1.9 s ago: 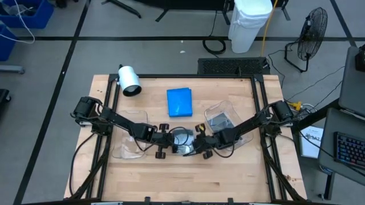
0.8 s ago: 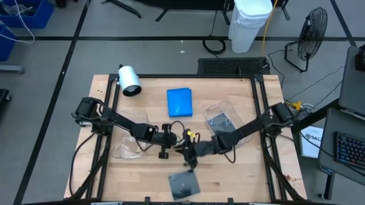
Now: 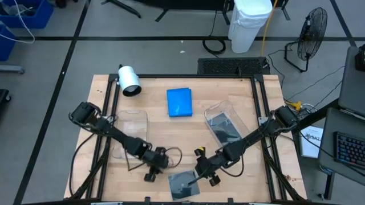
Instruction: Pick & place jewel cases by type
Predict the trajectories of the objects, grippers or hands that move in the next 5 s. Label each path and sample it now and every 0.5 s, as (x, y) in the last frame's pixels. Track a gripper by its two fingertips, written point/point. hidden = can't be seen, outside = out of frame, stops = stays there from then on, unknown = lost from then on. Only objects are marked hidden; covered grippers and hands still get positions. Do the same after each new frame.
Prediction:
gray jewel case: (184, 186) (184, 186) (184, 186) (184, 185) (185, 185) (185, 184) (187, 182) (195, 179) (200, 177) stops
clear plastic bin: (228, 126) (228, 126) (228, 126) (228, 126) (228, 126) (228, 126) (226, 126) (217, 127) (211, 128) stops
robot's left gripper: (164, 171)/(163, 175) (166, 179)/(164, 184) (180, 177)/(180, 177) (186, 195)/(186, 195) (189, 193)/(189, 193) (170, 194)/(170, 194) (175, 187)/(175, 187) (184, 180)/(184, 180) stops
robot's right gripper: (197, 175)/(194, 169) (196, 174)/(194, 167) (192, 181)/(189, 175) (200, 171)/(198, 166) (212, 154)/(210, 149) (215, 161)/(213, 156) (212, 168)/(210, 164) (209, 174)/(208, 170) (212, 175)/(211, 172) (215, 181)/(215, 181) (215, 180)/(215, 180)

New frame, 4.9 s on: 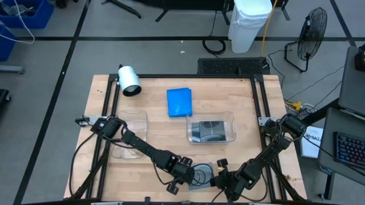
gray jewel case: (201, 177) (201, 184) (199, 181) (195, 180) (192, 180) (192, 176) (192, 170) (192, 163) (198, 147) (204, 130) (208, 125)
robot's left gripper: (185, 178)/(185, 178) (186, 178)/(186, 178) (188, 177)/(188, 178) (187, 178)/(187, 178) (187, 178)/(187, 178) (189, 178)/(189, 179) (191, 177)/(191, 177) (190, 160)/(190, 160) (198, 135)/(198, 135) (201, 125)/(201, 125) (202, 124)/(201, 124)
robot's right gripper: (217, 179)/(217, 179) (204, 189)/(204, 189) (197, 175)/(197, 175) (195, 180)/(195, 179) (195, 182)/(194, 180) (194, 181)/(193, 179) (191, 177)/(191, 176) (191, 159)/(191, 159) (198, 131)/(198, 131) (202, 119)/(202, 119) (207, 114)/(207, 114)

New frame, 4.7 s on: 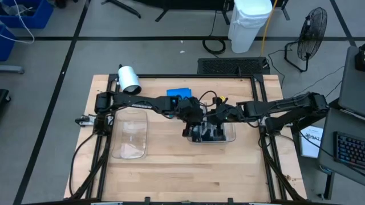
gray jewel case: (206, 124) (210, 126) (213, 129) stops
robot's left gripper: (201, 124)/(201, 125) (202, 126)/(202, 127) (200, 133)/(200, 133) (184, 131)/(184, 131) (159, 126)/(159, 126) (156, 122)/(156, 122) (157, 114)/(157, 114) (161, 106)/(162, 109) (163, 105)/(164, 109) (175, 111)/(175, 121) (173, 110)/(174, 119)
robot's right gripper: (204, 116)/(204, 116) (208, 117)/(208, 117) (217, 108)/(217, 108) (225, 104)/(225, 104) (225, 111)/(225, 111) (230, 110)/(230, 110) (229, 112)/(229, 112) (228, 120)/(228, 119) (229, 111)/(229, 111) stops

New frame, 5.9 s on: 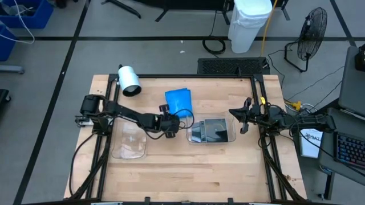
blue jewel case: (179, 104) (176, 110) (176, 110) (176, 110) (176, 110) (176, 109) (176, 109) (177, 114) (182, 128) (187, 142) (153, 158)
robot's left gripper: (173, 120)/(173, 121) (172, 127)/(172, 128) (172, 134)/(172, 135) (174, 131)/(173, 136) (174, 122)/(173, 129) (172, 117)/(172, 124) (172, 116)/(172, 118) (173, 119)/(173, 120) (161, 115)/(162, 116) (171, 142)/(171, 144) (145, 157)/(145, 159)

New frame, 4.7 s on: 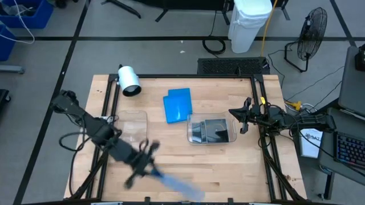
blue jewel case: (178, 184) (149, 148) (141, 136) (145, 142) (156, 151) (133, 116) (127, 127) (129, 131) (131, 135) (130, 137) (132, 143)
robot's left gripper: (164, 176)/(163, 177) (138, 150)/(138, 152) (136, 133)/(136, 135) (141, 139)/(141, 140) (142, 151)/(141, 153) (125, 115)/(125, 116) (119, 128)/(120, 130) (120, 128)/(123, 134) (121, 128)/(124, 134) (128, 125)/(131, 131) (135, 126)/(138, 133)

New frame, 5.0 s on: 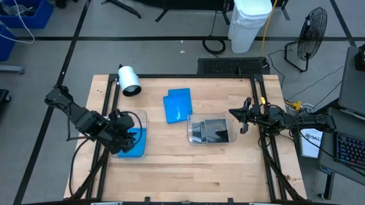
blue jewel case: (132, 143) (133, 135) stops
robot's left gripper: (135, 126)/(138, 133) (147, 121)/(150, 128) (175, 124)/(176, 131) (177, 126)/(177, 131) (171, 121)/(172, 126) (171, 118)/(173, 123) (172, 122)/(172, 122) (173, 128)/(173, 128) (173, 125)/(173, 132) (169, 115)/(172, 124) (171, 112)/(174, 120)

